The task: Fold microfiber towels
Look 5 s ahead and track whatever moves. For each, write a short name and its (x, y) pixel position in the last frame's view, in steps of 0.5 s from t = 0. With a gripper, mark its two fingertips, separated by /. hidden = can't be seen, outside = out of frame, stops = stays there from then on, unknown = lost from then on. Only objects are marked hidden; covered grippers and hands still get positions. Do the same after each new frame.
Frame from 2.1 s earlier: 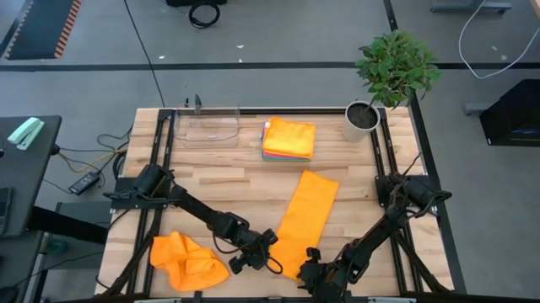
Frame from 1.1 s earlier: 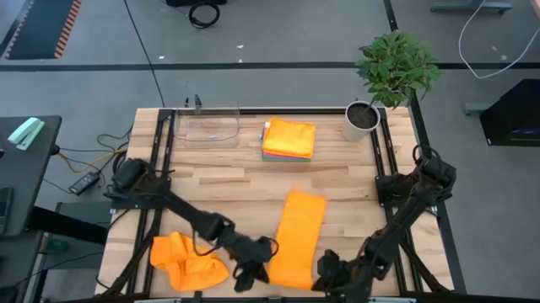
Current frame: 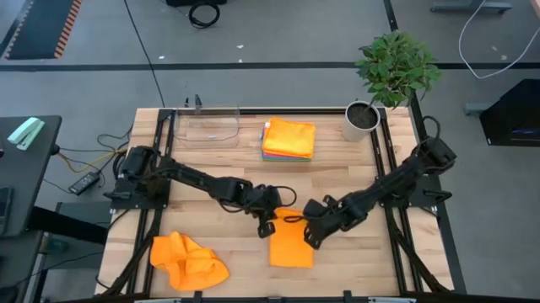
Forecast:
orange microfiber towel: (291, 238) (292, 239) (294, 237) (295, 236) (296, 236) (293, 226) (289, 214) stops
robot's left gripper: (275, 218)/(275, 218) (281, 219)/(281, 219) (283, 205)/(284, 208) (282, 200)/(284, 205) (277, 243)/(278, 247) (273, 208)/(274, 209) (261, 214)/(261, 217) (270, 230)/(267, 243) (268, 226)/(264, 239) (266, 227)/(263, 238) (268, 226)/(266, 233)
robot's right gripper: (308, 223)/(308, 223) (314, 221)/(314, 221) (316, 218)/(320, 215) (318, 216)/(323, 212) (315, 222)/(315, 221) (315, 230)/(316, 230) (311, 231)/(312, 230) (314, 236)/(311, 224) (313, 234)/(309, 221) (314, 234)/(310, 221) (313, 230)/(312, 225)

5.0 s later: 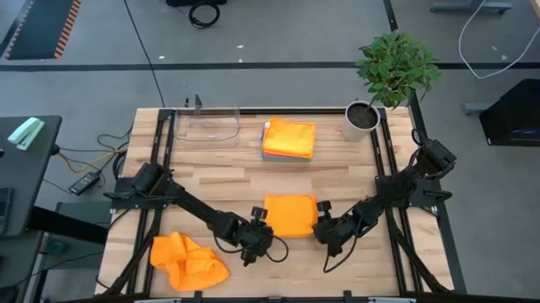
orange microfiber towel: (291, 215) (292, 194) (291, 152) (287, 128) stops
robot's left gripper: (268, 226)/(266, 233) (266, 228)/(266, 229) (267, 156)/(267, 156) (262, 124)/(262, 125) (267, 145)/(267, 146) (264, 140)/(264, 149) (262, 127)/(264, 132) (267, 140)/(268, 141) (225, 177)/(226, 179) (193, 235)/(192, 248) (210, 238)/(209, 250)
robot's right gripper: (313, 230)/(312, 225) (313, 229)/(313, 228) (306, 148)/(306, 147) (308, 125)/(308, 125) (307, 142)/(308, 141) (312, 151)/(315, 144) (305, 133)/(306, 132) (307, 145)/(307, 145) (307, 167)/(307, 167) (299, 218)/(300, 217) (296, 227)/(296, 226)

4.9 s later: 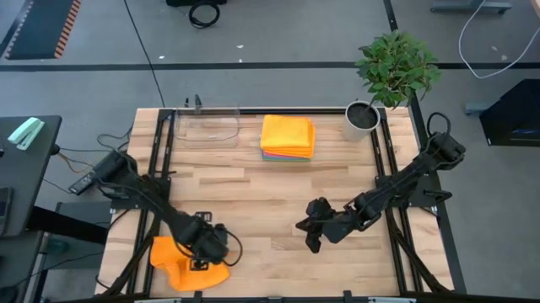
orange microfiber towel: (186, 263) (186, 263) (209, 250) (285, 206) (269, 206) (267, 210) stops
robot's left gripper: (205, 239)/(205, 251) (209, 245)/(207, 255) (230, 239)/(230, 240) (249, 198)/(249, 198) (224, 226)/(224, 227) (216, 216)/(216, 226) (219, 206)/(220, 212) stops
robot's right gripper: (296, 226)/(297, 226) (299, 235)/(299, 234) (302, 235)/(302, 234) (320, 209)/(320, 208) (314, 212)/(315, 211) (283, 183)/(289, 178) (271, 182)/(278, 179) (265, 184)/(265, 184) (275, 185)/(277, 183) (268, 186)/(276, 181) (273, 207)/(273, 207)

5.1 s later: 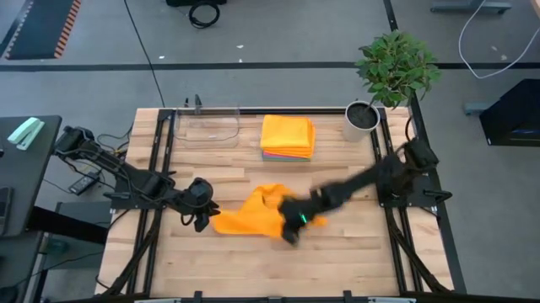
orange microfiber towel: (267, 214) (279, 227) (289, 239) (289, 239) (289, 239) (289, 239) (289, 239) (287, 217) (284, 180) (278, 165) (271, 197)
robot's left gripper: (219, 207)/(220, 213) (229, 219)/(229, 224) (259, 209)/(260, 216) (265, 189)/(266, 198) (267, 188)/(267, 197) (268, 191)/(269, 198) (271, 191)/(272, 194) (266, 179)/(266, 179) (256, 154)/(256, 154) (246, 156)/(246, 156) (230, 191)/(230, 192)
robot's right gripper: (281, 228)/(281, 228) (320, 268)/(320, 267) (330, 262)/(334, 259) (333, 208)/(337, 208) (333, 203)/(337, 204) (336, 203)/(341, 204) (329, 200)/(330, 200) (332, 183)/(332, 183) (326, 150)/(326, 149) (323, 153)/(323, 153) (334, 183)/(334, 183)

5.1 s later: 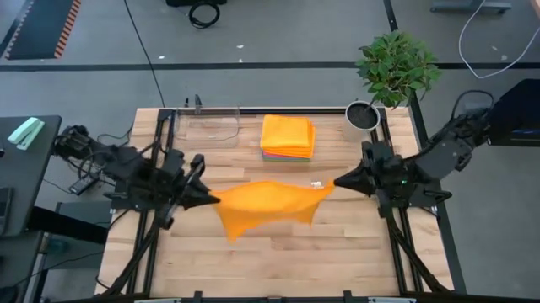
orange microfiber towel: (270, 205) (273, 214) (276, 222) (275, 227) stops
robot's left gripper: (223, 197)/(223, 198) (237, 192)/(237, 192) (236, 197)/(236, 198) (245, 232)/(245, 233) (251, 236)/(251, 236) (250, 236)/(250, 238) (251, 236)/(251, 238) (251, 237)/(251, 237) (251, 235)/(251, 236) (251, 234)/(251, 235) (251, 200)/(251, 201)
robot's right gripper: (334, 183)/(334, 183) (313, 174)/(313, 174) (313, 192)/(313, 192) (322, 214)/(322, 214) (310, 228)/(310, 228) (307, 233)/(313, 229) (306, 232)/(310, 229) (307, 232)/(310, 229) (304, 234)/(309, 230) (306, 231)/(306, 231) (307, 181)/(307, 181)

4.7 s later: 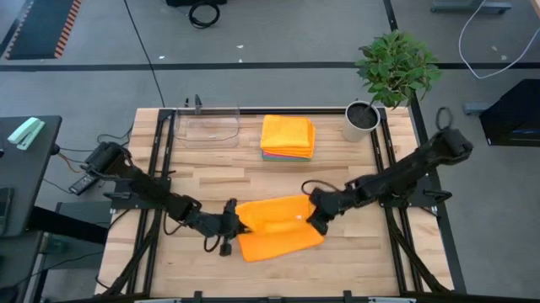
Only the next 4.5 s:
robot's left gripper: (252, 231)/(252, 232) (247, 216)/(247, 216) (255, 222)/(255, 223) (252, 222)/(252, 222) (248, 238)/(248, 239) (249, 243)/(249, 244) (251, 254)/(251, 254) (250, 254)/(250, 254) (246, 258)/(245, 263) (248, 242)/(248, 244)
robot's right gripper: (306, 223)/(306, 223) (315, 196)/(315, 196) (308, 194)/(308, 194) (315, 195)/(315, 195) (321, 224)/(321, 224) (322, 238)/(322, 238) (323, 241)/(323, 241) (323, 246)/(323, 245) (332, 255)/(331, 247) (316, 245)/(316, 245)

